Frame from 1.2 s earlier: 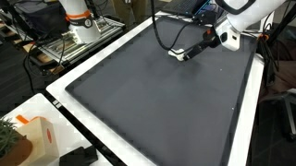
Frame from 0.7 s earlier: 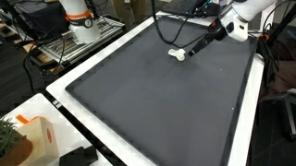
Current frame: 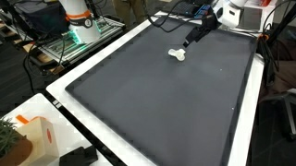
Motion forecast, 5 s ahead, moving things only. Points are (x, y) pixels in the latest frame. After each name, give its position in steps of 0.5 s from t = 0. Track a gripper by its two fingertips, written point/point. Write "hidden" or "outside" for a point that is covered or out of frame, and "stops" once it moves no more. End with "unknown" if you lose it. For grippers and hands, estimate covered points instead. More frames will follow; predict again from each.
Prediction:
gripper: (185, 46)/(195, 42) (184, 45)/(195, 40) (188, 50)/(201, 45) (170, 42)/(184, 39) (165, 40)/(180, 37) (163, 42)/(177, 38) (164, 40)/(179, 34) (167, 40)/(179, 34) (168, 40)/(176, 31) (166, 42)/(173, 31) (175, 37)/(180, 27)

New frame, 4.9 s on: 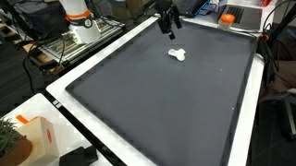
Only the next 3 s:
gripper: (174, 38)/(180, 28) (176, 31)/(181, 22) (168, 41)/(174, 34) (169, 42)/(176, 34) (172, 43)/(180, 37) (169, 48)/(179, 43) (164, 44)/(175, 38)

